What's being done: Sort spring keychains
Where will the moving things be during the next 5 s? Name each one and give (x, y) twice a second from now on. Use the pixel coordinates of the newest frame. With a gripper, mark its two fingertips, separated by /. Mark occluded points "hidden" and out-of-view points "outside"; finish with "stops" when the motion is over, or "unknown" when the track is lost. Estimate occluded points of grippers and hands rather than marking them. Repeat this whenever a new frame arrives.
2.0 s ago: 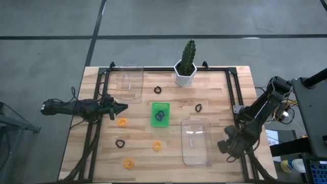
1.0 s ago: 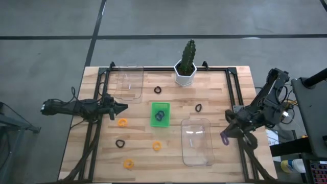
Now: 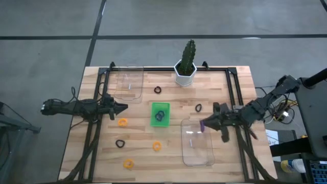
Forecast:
purple spring keychain: (202, 126) (181, 117) (164, 112) hidden hidden (160, 116) stops
robot's right gripper: (200, 122)/(200, 122) (179, 111)/(179, 111) (163, 109)/(163, 109) (163, 111)/(163, 111) (163, 112)/(163, 112) (163, 114)/(163, 111) (165, 109)/(165, 107) (181, 105)/(181, 103) (199, 106)/(199, 103) (209, 106)/(208, 104) (213, 102)/(212, 100)

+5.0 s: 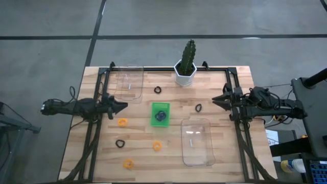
robot's left gripper: (128, 104)/(128, 106) (129, 107)/(129, 109) (132, 112)/(133, 114) (138, 114)/(139, 116) (138, 114)/(139, 116) (137, 116)/(138, 118) (137, 117)/(138, 118) (135, 117)/(137, 119) (135, 118)/(136, 120) (136, 118)/(137, 120) (138, 117)/(139, 118)

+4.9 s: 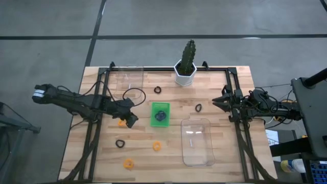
robot's left gripper: (137, 117)/(139, 118) (137, 115)/(140, 118) (135, 124)/(138, 127) (122, 134)/(127, 137) (121, 136)/(127, 140) (118, 139)/(123, 144) (117, 137)/(122, 142) (119, 136)/(123, 142) (120, 133)/(124, 138) (121, 133)/(123, 137) (122, 136)/(122, 136)

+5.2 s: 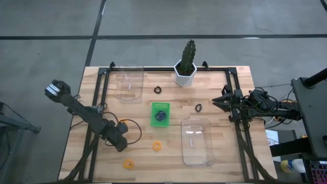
black spring keychain: hidden (138, 144) (131, 139) (133, 133) (138, 119) (126, 103) (128, 97) (131, 92) (132, 87) stops
robot's left gripper: (123, 140)/(123, 140) (140, 141)/(140, 141) (128, 133)/(128, 133) (141, 133)/(141, 133) (140, 113)/(140, 113) (131, 87)/(131, 87) (129, 79)/(129, 79) (134, 84)/(134, 84) (131, 83)/(132, 83) stops

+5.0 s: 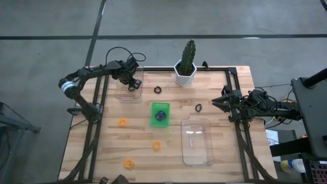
robot's left gripper: (130, 82)/(133, 83) (140, 75)/(143, 77) (160, 82)/(162, 84) (158, 84)/(161, 86) (156, 84)/(158, 87) (154, 85)/(156, 87) (154, 85)/(156, 87) stops

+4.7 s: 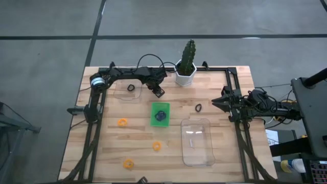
robot's left gripper: (154, 87)/(157, 89) (156, 88)/(158, 90) (156, 90)/(158, 93) (157, 89)/(159, 92) (156, 90)/(158, 93) (156, 92)/(157, 93) (158, 90)/(158, 90) (161, 85)/(161, 85) (161, 97)/(161, 97) (154, 106)/(154, 106) (135, 87)/(135, 87)

